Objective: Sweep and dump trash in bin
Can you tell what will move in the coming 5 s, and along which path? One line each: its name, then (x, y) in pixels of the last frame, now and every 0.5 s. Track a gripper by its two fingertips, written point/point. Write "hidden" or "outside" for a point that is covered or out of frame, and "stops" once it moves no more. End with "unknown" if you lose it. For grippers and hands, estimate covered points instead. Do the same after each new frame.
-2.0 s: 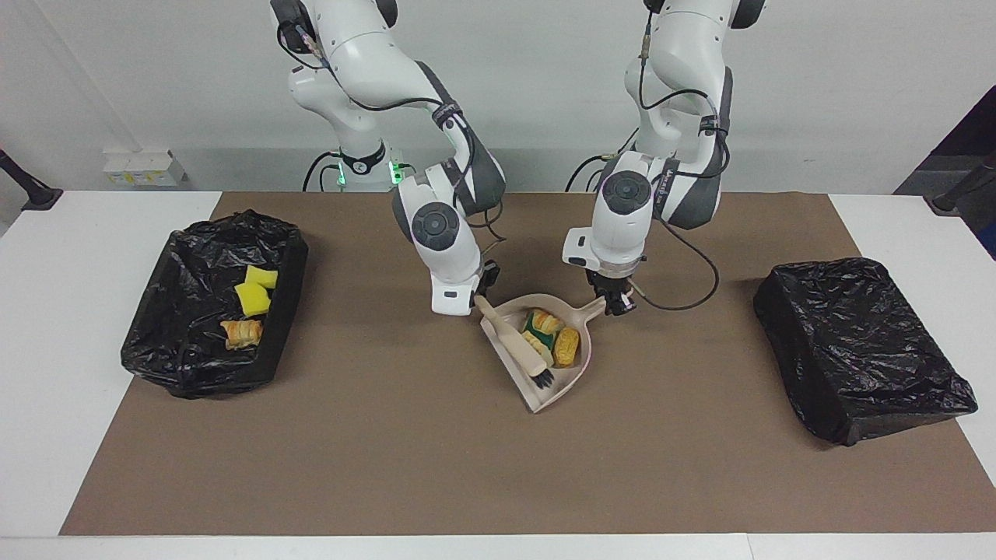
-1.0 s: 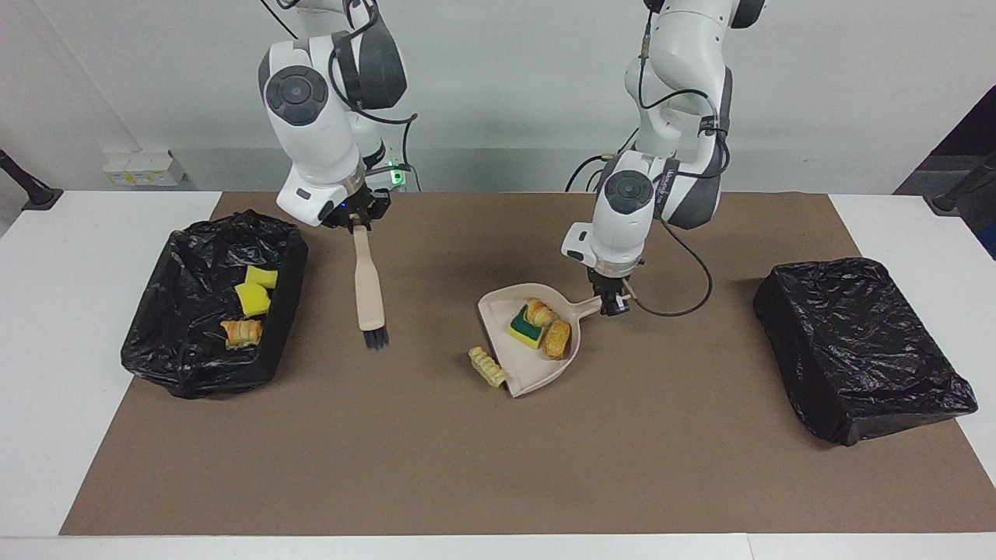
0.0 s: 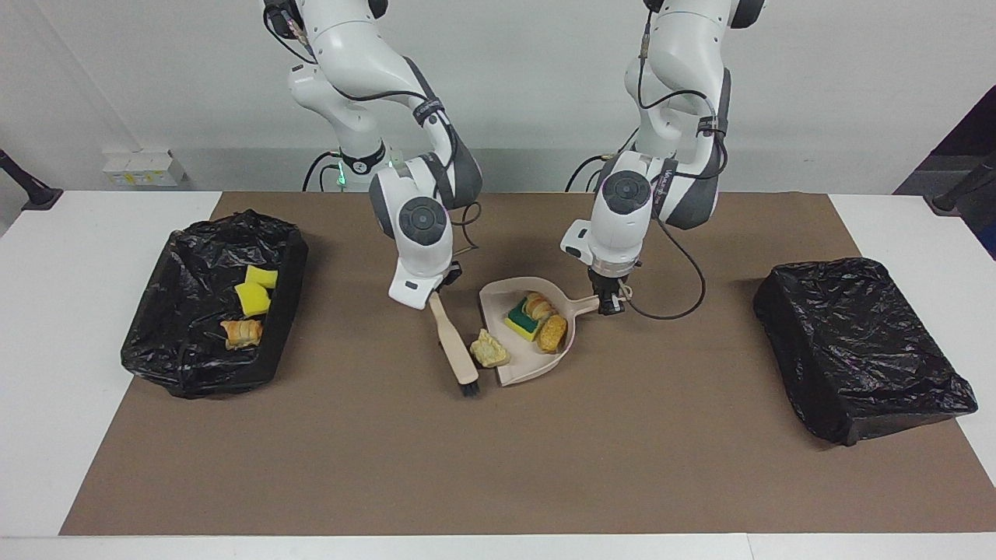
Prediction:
beige hand brush with black bristles: (453, 339) (504, 327) (480, 297) (456, 270) (469, 257) (512, 246) stops
beige dustpan: (531, 327) (531, 325) (532, 319) (543, 304) (597, 278) (661, 272) (729, 272) (800, 265) (864, 264) (907, 287) (928, 320)
green and yellow sponge: (523, 320) (530, 316) (528, 309) (537, 295) (589, 270) (652, 263) (718, 263) (789, 257) (850, 257) (894, 280) (895, 314)
golden oval bread roll: (552, 333) (555, 331) (554, 327) (565, 316) (619, 294) (686, 288) (757, 286) (831, 277) (896, 275) (941, 294) (940, 327)
pale yellow food chunk: (489, 350) (528, 333) (520, 326) (528, 312) (583, 288) (652, 283) (723, 283) (795, 277) (856, 278) (896, 301) (897, 336)
small orange-striped pastry: (538, 306) (538, 303) (541, 299) (551, 287) (602, 261) (664, 254) (731, 252) (803, 245) (866, 244) (906, 266) (905, 298)
robot's left gripper: (597, 301)/(602, 312) (597, 301)/(602, 313) (602, 303)/(605, 315) (606, 293)/(609, 306) (674, 274)/(678, 287) (738, 266)/(744, 280) (812, 263)/(820, 276) (883, 249)/(890, 263) (960, 239)/(968, 253) outside outside
robot's right gripper: (427, 295)/(438, 291) (481, 277)/(491, 273) (460, 249)/(472, 245) (438, 208)/(450, 207) (452, 203)/(464, 201) (505, 198)/(516, 197) (504, 202)/(514, 201) (503, 206)/(513, 206) (493, 214)/(524, 213) (444, 258)/(485, 258) (375, 296)/(422, 296)

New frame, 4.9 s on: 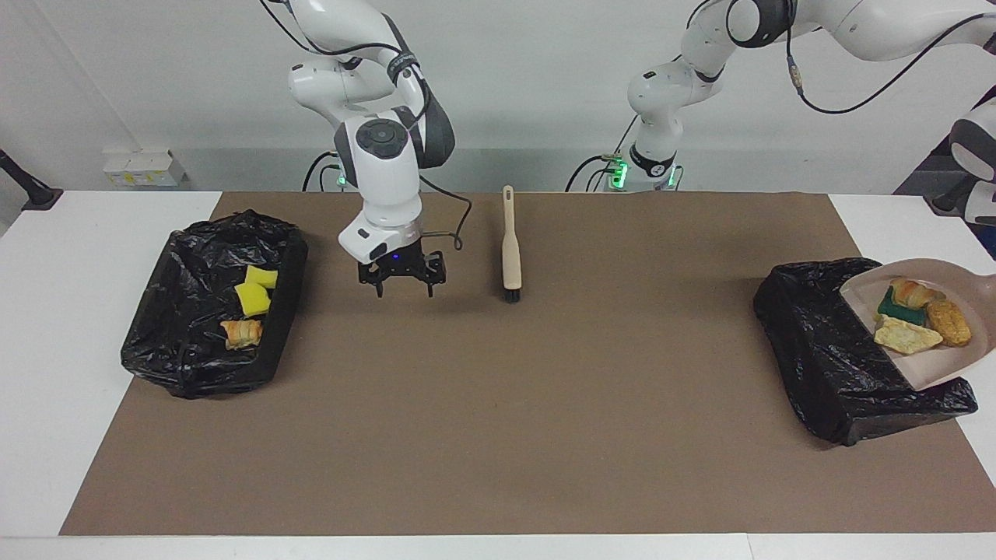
beige dustpan: (926, 319) (937, 324) (950, 316) (930, 298) (840, 298) (754, 313) (682, 331) (604, 364) (563, 383) (526, 400) (525, 404)
green and yellow sponge: (903, 313) (859, 319) (833, 324) (833, 324) hidden (833, 324) stops
golden oval bread roll: (949, 324) (895, 340) (863, 350) stops
pale yellow food chunk: (906, 334) (858, 344) (828, 350) (828, 350) hidden (828, 350) stops
small orange-striped pastry: (912, 296) (871, 307) (847, 314) (847, 314) hidden (847, 314) stops
robot's left gripper: outside outside outside outside (917, 228)/(933, 240) (807, 240)/(823, 249) (707, 252)/(724, 257) (600, 287)/(616, 289) (540, 309)/(554, 312) (518, 331)/(532, 332) (514, 320)/(556, 319)
robot's right gripper: (386, 294)/(431, 293) (335, 273)/(387, 276) (274, 202)/(329, 210) (266, 202)/(319, 206) (258, 207)/(310, 209) (253, 207)/(306, 210) (228, 194)/(281, 198) stops

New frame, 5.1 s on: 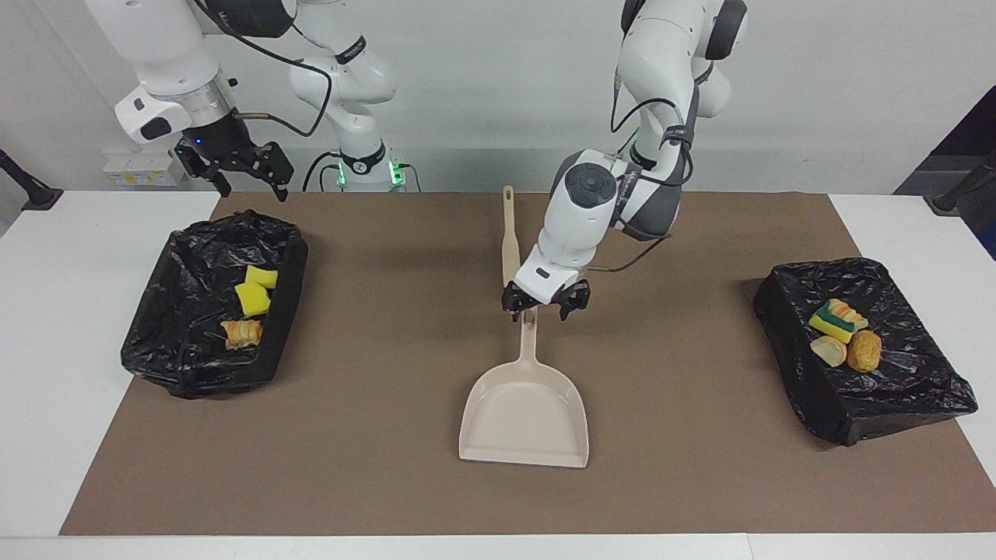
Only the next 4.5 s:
robot's left gripper: (518, 318)/(561, 317) (587, 316)/(632, 311) (654, 297)/(701, 299) (703, 281)/(755, 284) (717, 250)/(771, 254) (744, 221)/(798, 225) (747, 226)/(802, 229) stops

